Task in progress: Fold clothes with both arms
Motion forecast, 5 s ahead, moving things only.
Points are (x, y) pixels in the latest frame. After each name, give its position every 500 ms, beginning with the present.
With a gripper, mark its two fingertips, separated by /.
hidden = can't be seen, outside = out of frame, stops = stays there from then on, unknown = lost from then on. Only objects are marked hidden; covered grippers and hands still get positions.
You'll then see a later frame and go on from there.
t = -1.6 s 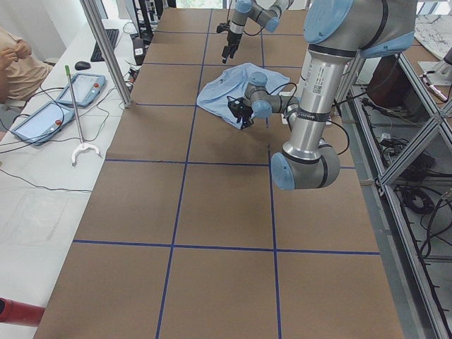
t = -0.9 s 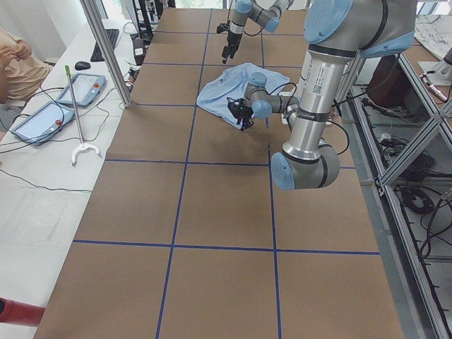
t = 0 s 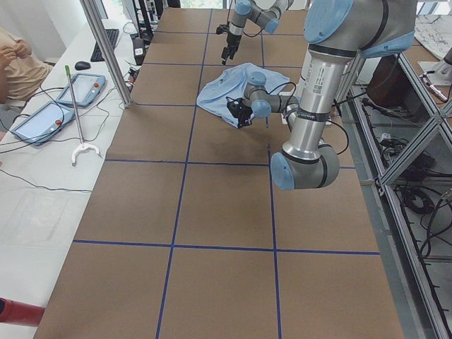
light blue shirt: (239, 93) (231, 97) (224, 100) (217, 103) (211, 105) (204, 107) stops
robot's left gripper: (239, 127)/(238, 127) (218, 122)/(217, 122) (186, 114)/(186, 114) (160, 115)/(160, 115) (156, 119)/(155, 115) (163, 119)/(162, 113) (166, 120)/(164, 114) stops
robot's right gripper: (224, 65)/(230, 61) (223, 66)/(230, 61) (222, 67)/(229, 63) (222, 68)/(229, 65) (224, 71)/(230, 68) (237, 84)/(241, 80) (239, 91)/(241, 86) (236, 93)/(238, 88) (235, 94)/(237, 89) stops

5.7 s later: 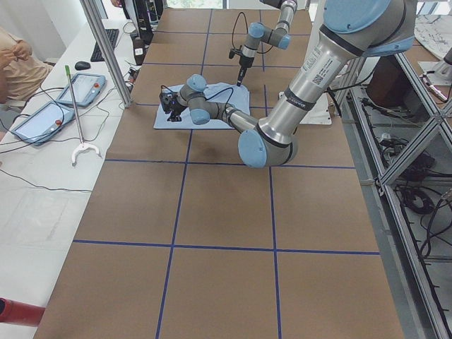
robot's left gripper: (169, 120)/(167, 114) (169, 119)/(167, 113) (171, 120)/(169, 113) (172, 120)/(170, 113) (173, 119)/(171, 112) (173, 120)/(171, 113) (173, 120)/(171, 113) (174, 119)/(172, 112) (204, 110)/(201, 103) (245, 113)/(240, 106) (253, 122)/(249, 115)

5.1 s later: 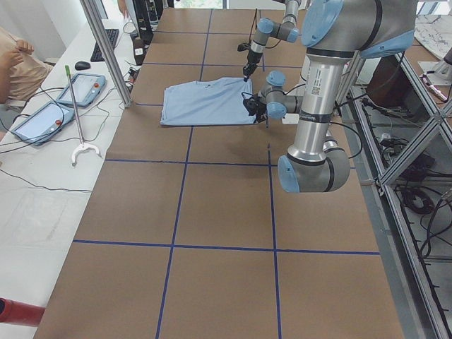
light blue shirt: (209, 104) (209, 104) (209, 104) (210, 103) (211, 102) (214, 101) (219, 100) (217, 100) (213, 100) stops
robot's left gripper: (254, 122)/(249, 116) (257, 123)/(252, 117) (258, 123)/(254, 118) (256, 122)/(255, 121) (256, 116)/(256, 116) (263, 100)/(263, 99) (258, 86)/(258, 86) (230, 88)/(229, 88) (209, 97)/(209, 97) (180, 115)/(180, 114) (173, 121)/(171, 106)
robot's right gripper: (245, 82)/(245, 82) (245, 82)/(245, 82) (245, 82)/(245, 82) (245, 82)/(245, 82) (245, 82)/(245, 82) (253, 75)/(253, 75) (254, 63)/(254, 63) (232, 66)/(233, 66) (211, 71)/(211, 71) (193, 80)/(194, 79) (176, 71)/(183, 66)

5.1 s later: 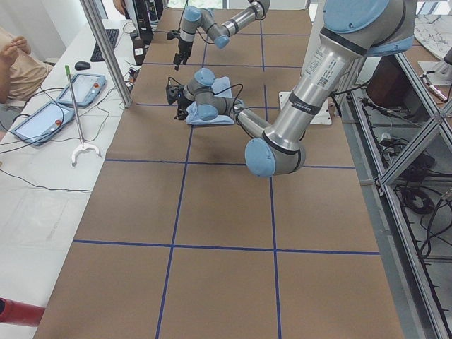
robot's left gripper: (175, 118)/(172, 103) (181, 111)/(178, 94) (182, 111)/(179, 94) (182, 112)/(180, 95) (185, 112)/(182, 96) (200, 108)/(197, 93) (208, 104)/(207, 100) (207, 107)/(207, 107) (193, 113)/(193, 113) (167, 118)/(167, 117) (154, 128)/(155, 128)
robot's right gripper: (177, 70)/(184, 66) (194, 77)/(197, 75) (205, 87)/(205, 87) (195, 91)/(195, 91) (177, 83)/(177, 83) (171, 71)/(171, 71) (176, 66)/(176, 66) (179, 65)/(179, 65) (178, 65)/(178, 65) (178, 65)/(178, 65) (177, 56)/(177, 56)

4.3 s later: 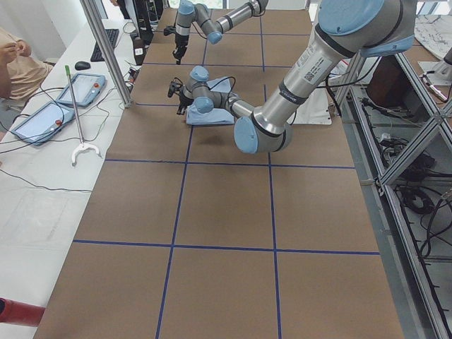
robot's left gripper: (178, 114)/(178, 114) (158, 121)/(158, 121) (151, 138)/(151, 138) (150, 157)/(151, 154) (160, 184)/(165, 176) (171, 197)/(180, 182) (178, 213)/(189, 192) (180, 224)/(190, 201) (180, 224)/(189, 200) (181, 222)/(190, 199) (190, 218)/(199, 195)
robot's right gripper: (178, 65)/(178, 65) (178, 62)/(178, 62) (179, 45)/(179, 45) (189, 19)/(189, 19) (206, 0)/outside (218, 1)/outside (222, 5)/outside (223, 7)/(222, 1) stops

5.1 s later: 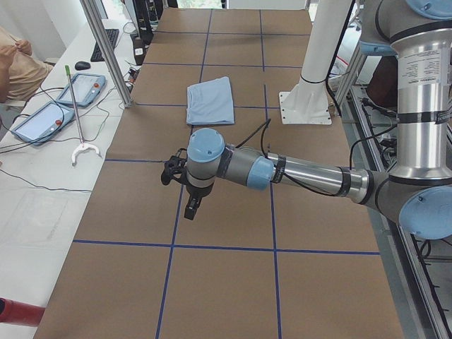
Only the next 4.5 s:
robot's left gripper: (191, 216)/(201, 193) (193, 218)/(202, 195) (194, 223)/(203, 199) (191, 220)/(200, 196) (190, 217)/(199, 194) (191, 220)/(201, 197) (195, 225)/(203, 202) (192, 233)/(199, 209) (189, 230)/(197, 205) (189, 222)/(197, 198)

